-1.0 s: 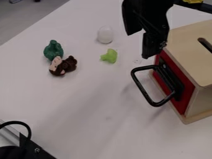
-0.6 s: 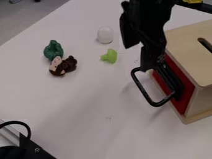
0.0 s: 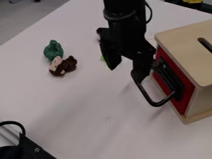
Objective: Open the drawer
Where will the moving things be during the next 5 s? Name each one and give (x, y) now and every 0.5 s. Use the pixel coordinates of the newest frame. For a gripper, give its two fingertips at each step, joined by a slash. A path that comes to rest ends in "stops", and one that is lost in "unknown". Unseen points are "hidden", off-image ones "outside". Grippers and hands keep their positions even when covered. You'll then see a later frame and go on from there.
red wooden drawer: (169, 82) (169, 82) (169, 82) (169, 82) (166, 84) (164, 84) (159, 86) (154, 87) (151, 89) (148, 90) (148, 90)
black robot gripper: (112, 69)/(138, 83) (115, 84)/(145, 90) (122, 87)/(151, 90) (125, 90)/(150, 91) (129, 96)/(139, 94) (125, 98)/(135, 96) (109, 104)/(119, 102) (98, 107)/(113, 106) (89, 109)/(112, 108) (81, 108)/(111, 106) (75, 92)/(109, 92)

